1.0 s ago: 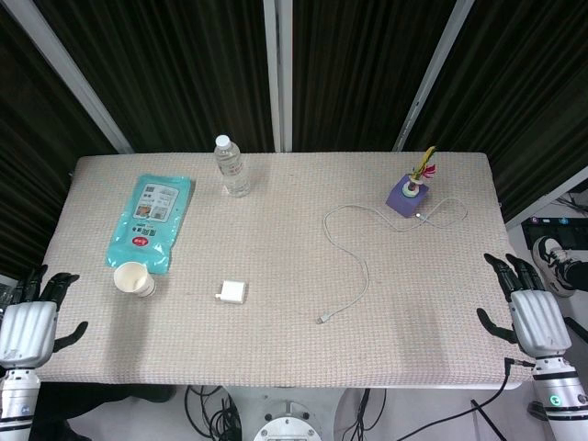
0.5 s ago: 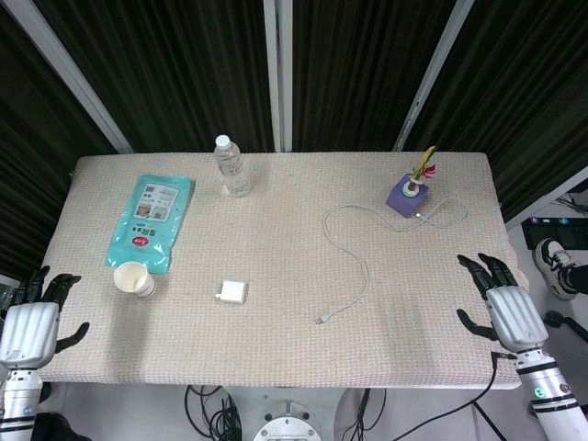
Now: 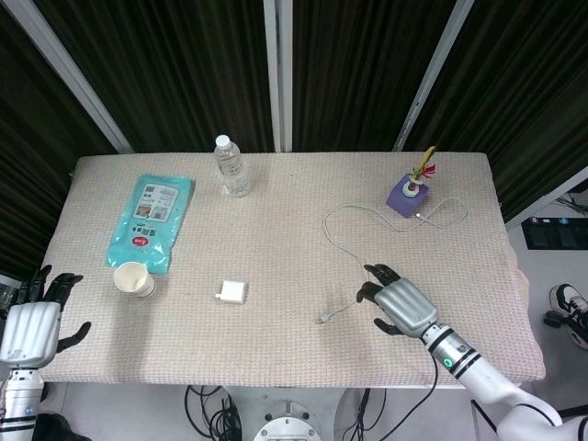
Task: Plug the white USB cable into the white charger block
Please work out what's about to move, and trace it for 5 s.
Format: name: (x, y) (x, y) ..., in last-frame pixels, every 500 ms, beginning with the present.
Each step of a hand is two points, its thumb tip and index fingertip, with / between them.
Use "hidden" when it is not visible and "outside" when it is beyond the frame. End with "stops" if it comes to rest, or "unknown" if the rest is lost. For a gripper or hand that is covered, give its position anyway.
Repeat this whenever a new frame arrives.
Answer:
white USB cable: (386, 235) (386, 235) (386, 235) (386, 235) (386, 235) (390, 230) (395, 224) stops
left robot hand: (90, 322)/(83, 277) (89, 322)/(82, 277) (87, 323)/(80, 277) (87, 323)/(80, 277) (87, 323)/(80, 277) (130, 300)/(135, 253) (216, 296)/(226, 268) (225, 295)/(233, 277) (223, 300)/(230, 277) (227, 301)/(233, 277) (229, 300)/(235, 277)
right robot hand: (375, 320)/(358, 300) (338, 322)/(325, 308) (328, 322)/(317, 311) (328, 321)/(319, 312) (328, 320)/(319, 311) (350, 285)/(345, 277) (379, 263)/(375, 255) (380, 265)/(377, 256) (384, 266)/(380, 257) stops

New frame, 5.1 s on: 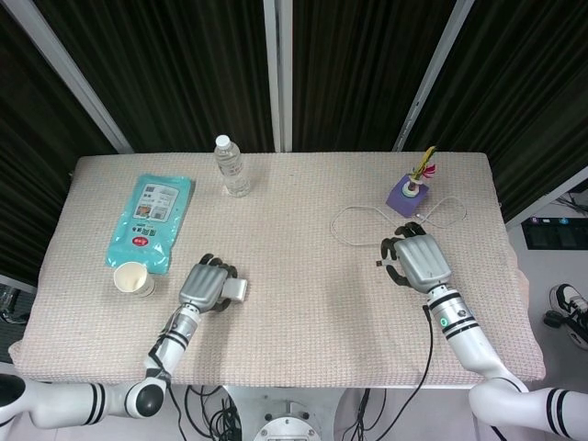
white charger block: (233, 289) (232, 257) (238, 247) (246, 245) (251, 243) (251, 241) (250, 241) (249, 241) (250, 242) stops
white USB cable: (396, 225) (390, 225) (381, 223) (374, 222) (372, 222) stops
left robot hand: (230, 300)/(235, 277) (230, 269)/(232, 245) (236, 260)/(238, 236) (244, 257)/(246, 233) (249, 256)/(251, 231) (248, 254)/(251, 230) (248, 254)/(251, 228) (246, 254)/(251, 225) (247, 254)/(253, 223) (248, 254)/(254, 224) (246, 255)/(250, 226)
right robot hand: (388, 266)/(384, 258) (356, 266)/(351, 258) (308, 256)/(304, 249) (282, 248)/(279, 241) (276, 247)/(273, 240) (274, 247)/(271, 239) (272, 246)/(270, 238) (271, 246)/(268, 238) (269, 247)/(266, 239) (268, 251)/(266, 233) (283, 264)/(277, 206)

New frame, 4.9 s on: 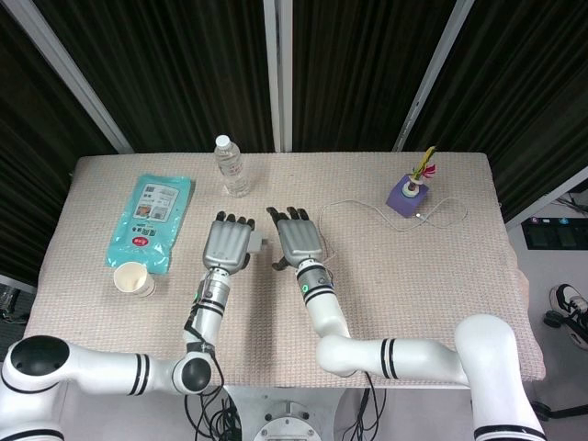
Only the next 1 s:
white charger block: (250, 242) (250, 262) (249, 263)
left robot hand: (248, 255)/(253, 227) (238, 257)/(239, 223) (146, 255)/(140, 209)
right robot hand: (273, 266)/(267, 209) (322, 259)/(314, 197) (398, 263)/(397, 204)

